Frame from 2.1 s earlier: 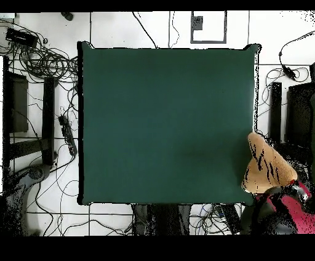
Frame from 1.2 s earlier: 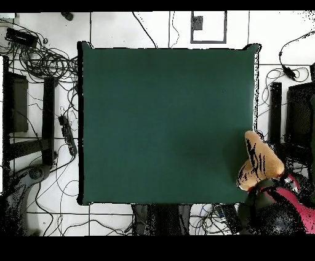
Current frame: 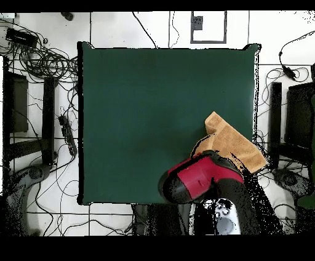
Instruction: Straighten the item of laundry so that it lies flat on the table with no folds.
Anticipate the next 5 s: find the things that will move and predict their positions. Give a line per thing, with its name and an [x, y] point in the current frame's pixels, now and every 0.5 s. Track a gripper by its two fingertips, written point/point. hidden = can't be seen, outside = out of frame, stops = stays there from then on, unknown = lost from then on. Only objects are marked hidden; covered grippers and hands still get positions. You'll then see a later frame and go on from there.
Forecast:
orange towel: [229, 150] [225, 153] [220, 154] [208, 152] [196, 149] [186, 146] [179, 141] [177, 140] stops
robot gripper: [209, 152]/[212, 152] [193, 146]/[195, 147] [180, 148]/[182, 150] [165, 149]/[168, 150] [154, 146]/[157, 147] [146, 140]/[149, 142] [139, 133]/[143, 133] [132, 128]/[144, 127] [132, 125]/[142, 122] [144, 125]/[156, 121] [171, 124]/[186, 123]

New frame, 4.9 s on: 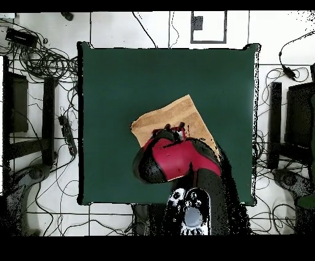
robot gripper: [168, 125]/[183, 123] [183, 121]/[198, 121] [172, 114]/[186, 111] [170, 113]/[177, 112] [170, 114]/[175, 112] [166, 115]/[171, 113] [161, 114]/[165, 112] [170, 110]/[174, 108] [180, 106]/[183, 104] [190, 104]/[194, 103] [199, 107]/[203, 105]

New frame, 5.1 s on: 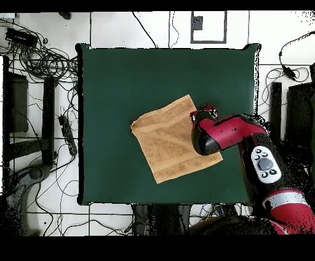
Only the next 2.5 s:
robot gripper: [201, 107]/[205, 106] [203, 108]/[207, 106] [196, 108]/[200, 107] [190, 109]/[194, 108] [186, 114]/[190, 113] [185, 118]/[189, 116]

